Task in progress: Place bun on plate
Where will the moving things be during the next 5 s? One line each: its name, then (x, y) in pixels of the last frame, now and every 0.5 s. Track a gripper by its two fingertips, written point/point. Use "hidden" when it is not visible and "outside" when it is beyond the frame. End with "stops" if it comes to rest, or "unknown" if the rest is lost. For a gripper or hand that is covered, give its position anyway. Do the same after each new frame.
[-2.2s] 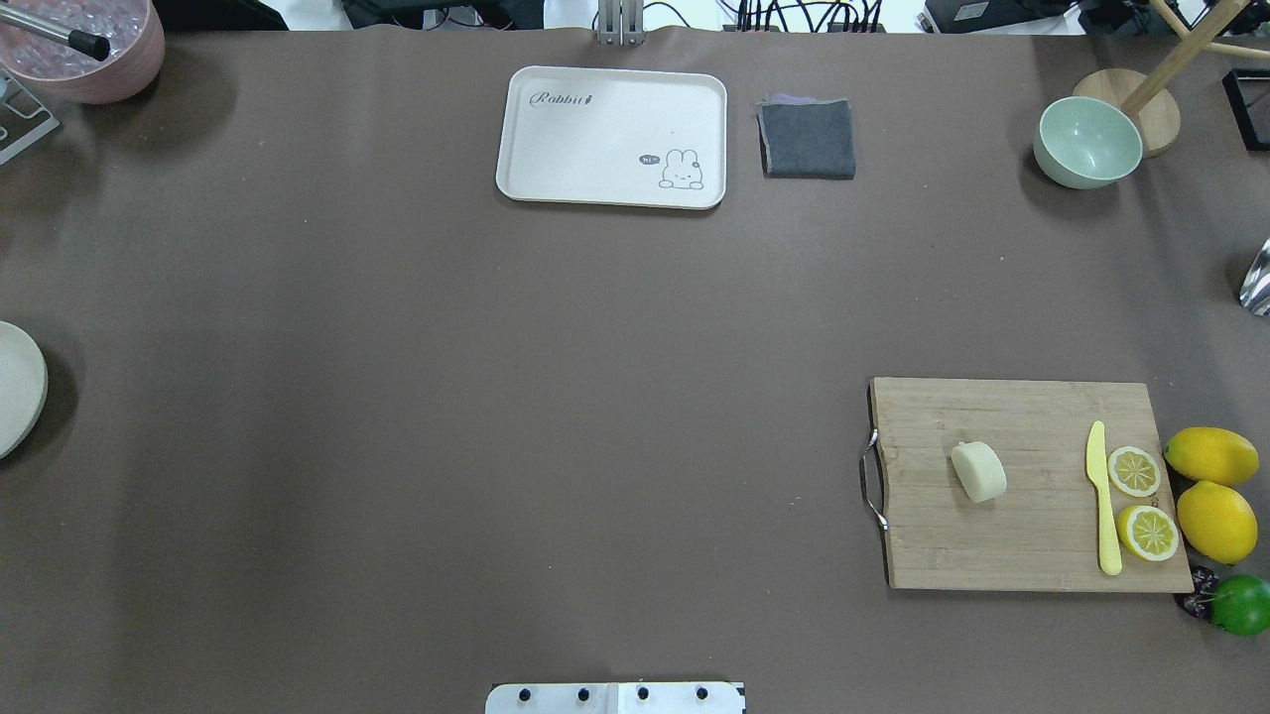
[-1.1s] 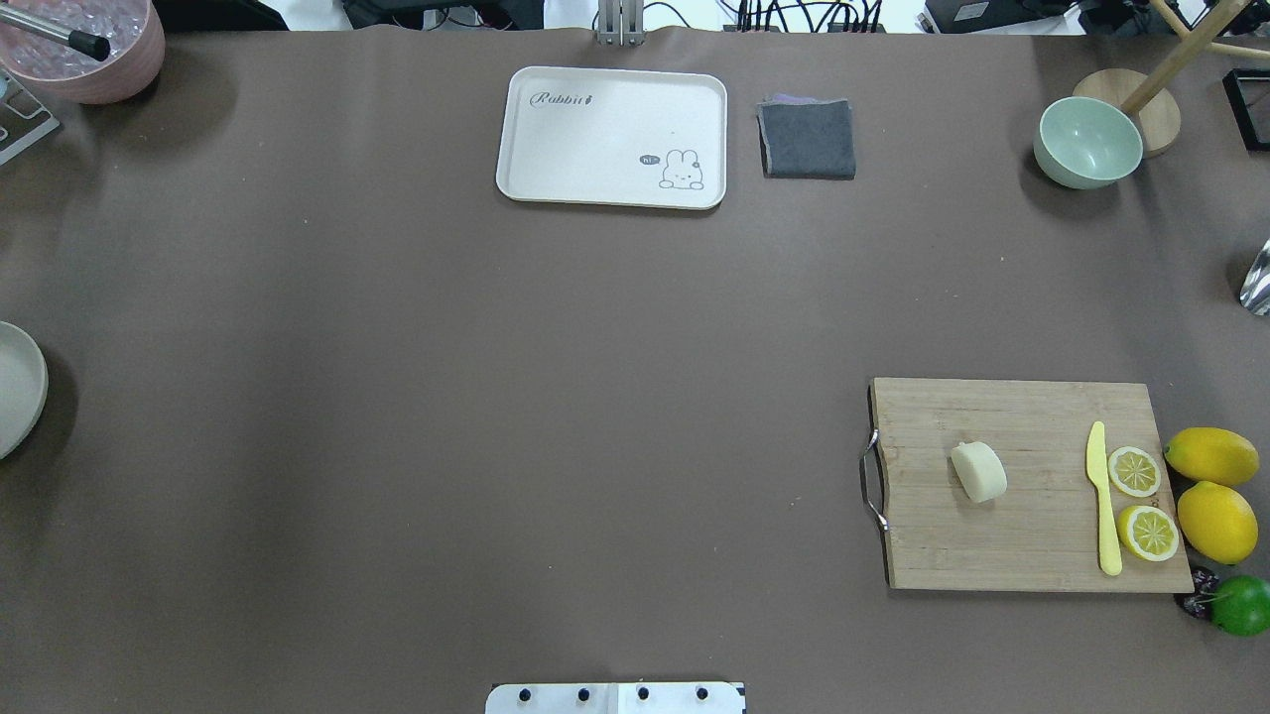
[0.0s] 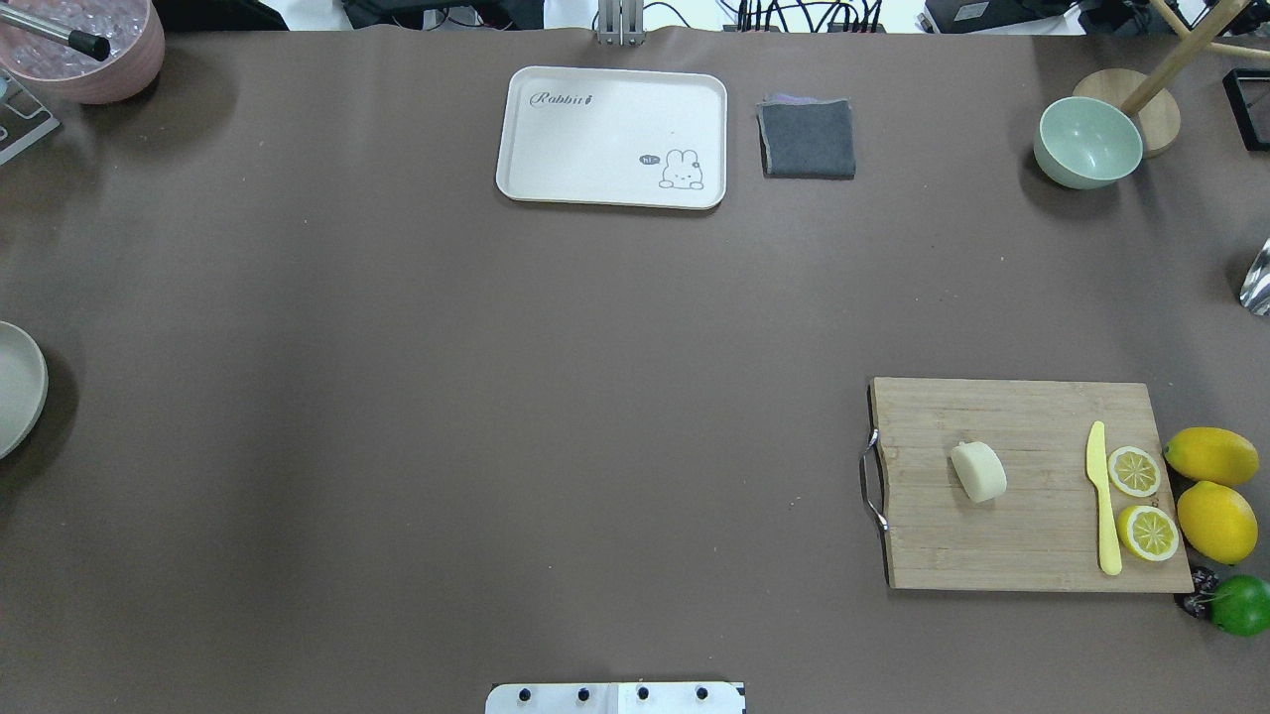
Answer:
round white plate: (4, 391) (5, 393) (17, 402) (73, 352) (130, 301) (224, 278) (392, 309) (561, 339) (590, 365) (600, 390) (606, 410)
robot's left gripper: outside outside outside outside (20, 285)/(23, 284) (235, 295)/(237, 294) (390, 308)/(392, 306) (492, 359)/(495, 357) (540, 420)/(544, 419) (541, 429)/(544, 428) (528, 422)/(545, 416)
robot's right gripper: outside outside outside outside (1220, 202)/outside (998, 247)/(1069, 239) (961, 359)/(1030, 341) (958, 433)/(1026, 415) (946, 455)/(1014, 439) (950, 469)/(1015, 453) (969, 471)/(991, 465)

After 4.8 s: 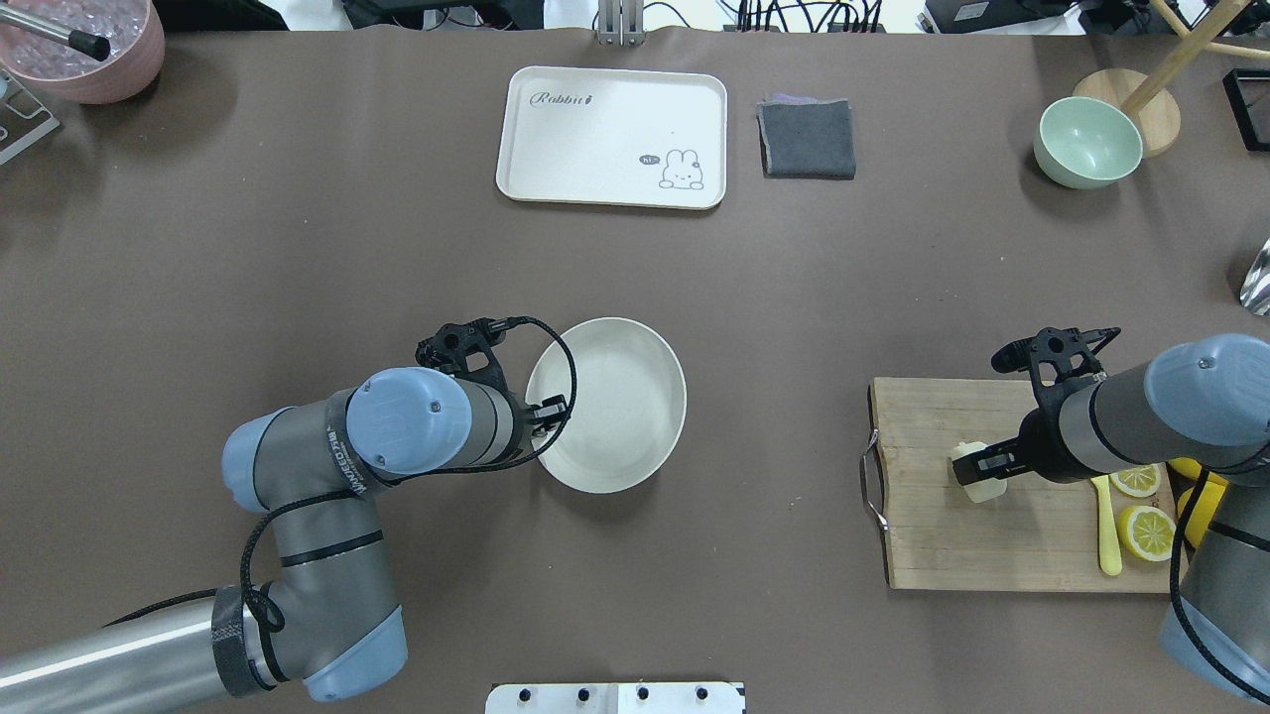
small white bun: (978, 470) (977, 469) (941, 459) (841, 433) (741, 407) (676, 403) (634, 413) (617, 414) (635, 405) (653, 396) (659, 393)
robot's left gripper: (533, 427)/(543, 424) (525, 411)/(552, 401) (502, 376)/(546, 356) (428, 337)/(494, 319) (315, 259)/(389, 259) (173, 236)/(250, 246) (54, 249)/(135, 259) outside/(13, 246) outside outside outside
robot's right gripper: (962, 473)/(1003, 462) (973, 470)/(984, 467) (966, 464)/(974, 462) (885, 428)/(892, 426) (744, 399)/(752, 398) (650, 384)/(658, 383) (614, 407)/(622, 406) (595, 413)/(619, 411) (589, 387)/(664, 383) (589, 397)/(668, 393) (670, 329)/(754, 328)

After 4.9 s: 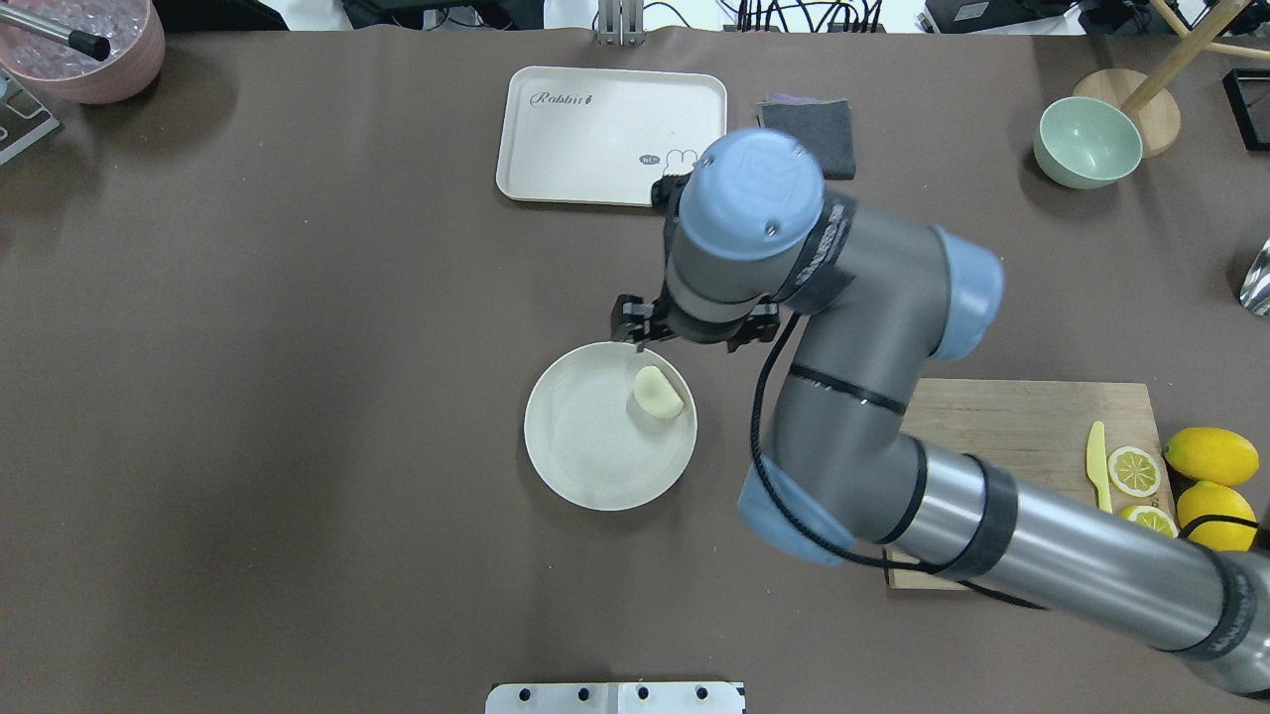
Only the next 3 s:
robot's right gripper: (644, 345)/(726, 345) (972, 221)/(1061, 203) outside outside outside stops

